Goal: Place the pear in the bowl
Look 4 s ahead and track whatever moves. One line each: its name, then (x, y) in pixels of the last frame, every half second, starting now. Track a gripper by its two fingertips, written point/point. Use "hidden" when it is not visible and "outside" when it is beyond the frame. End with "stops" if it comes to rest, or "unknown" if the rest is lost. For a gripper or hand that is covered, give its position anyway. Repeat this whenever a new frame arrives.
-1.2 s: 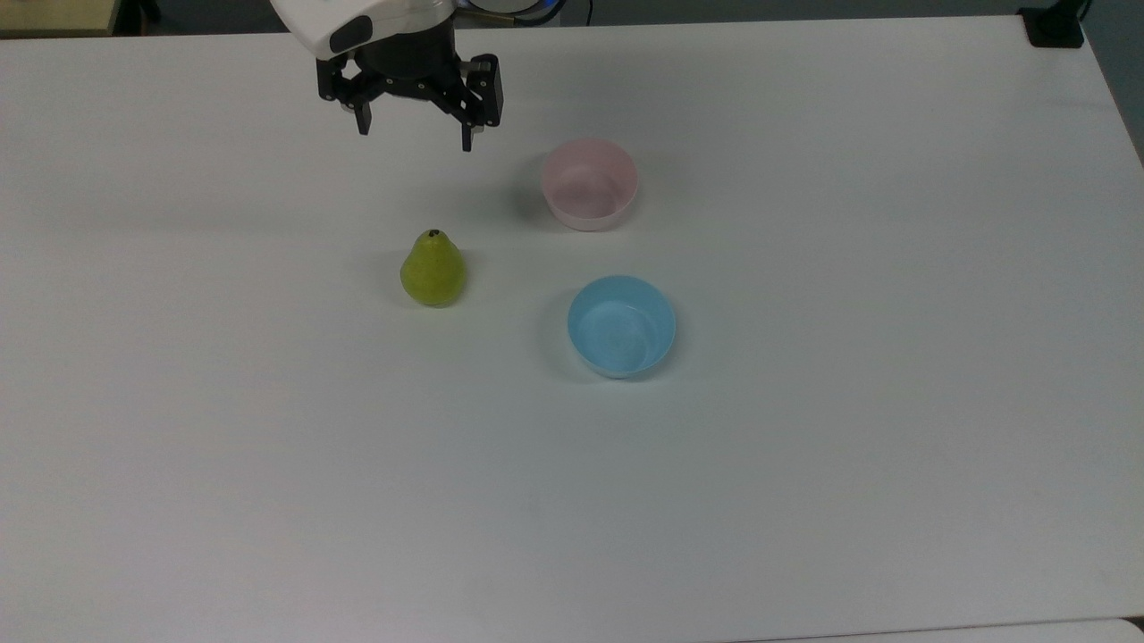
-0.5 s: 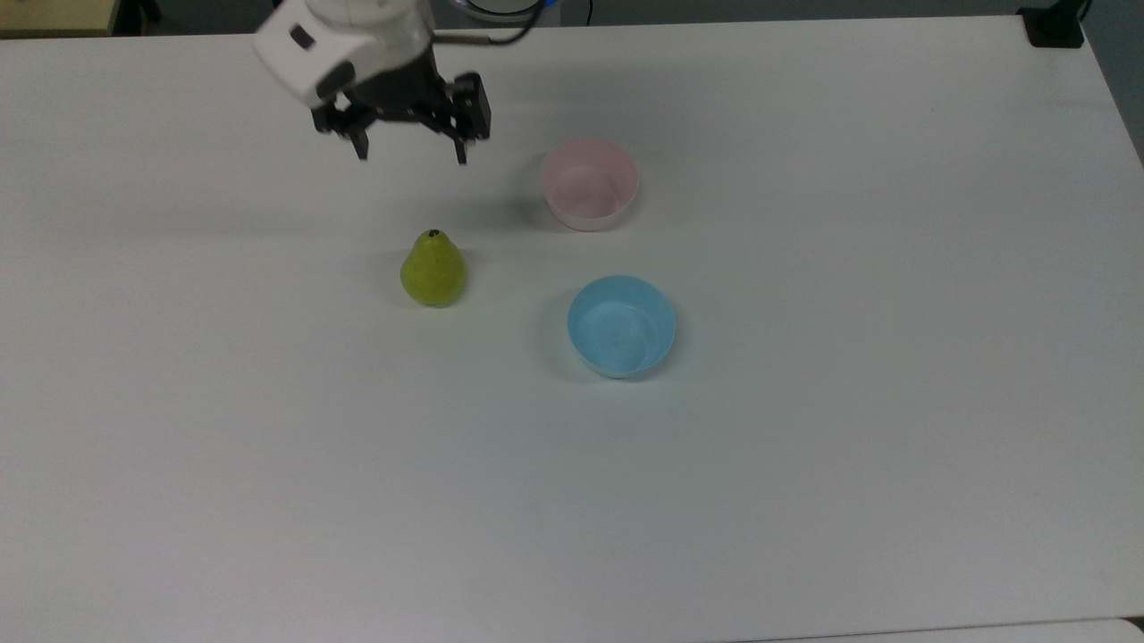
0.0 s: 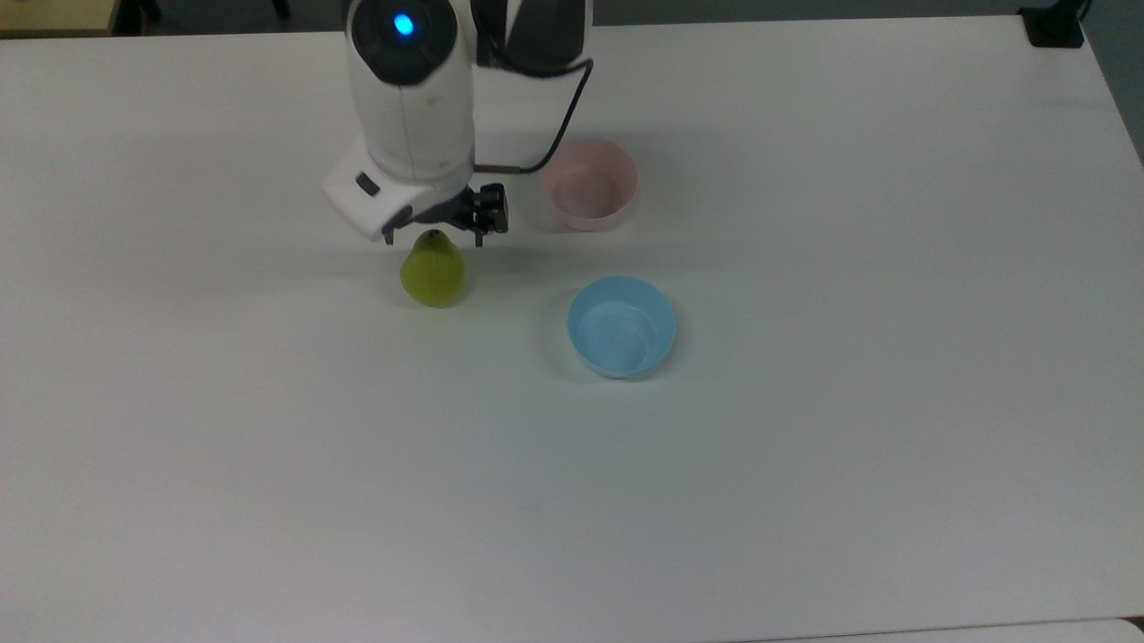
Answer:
green pear: (433, 270) (433, 270) (429, 264) (472, 197) (550, 149) (602, 163) (608, 181) stops
gripper: (396, 235)/(476, 238) (399, 271)/(474, 272) (406, 273)/(463, 274) (397, 188)/(462, 190) (547, 150)/(604, 139) (583, 176)/(633, 161) (581, 196)/(644, 178) (547, 175)/(622, 163) (415, 100)/(505, 107)

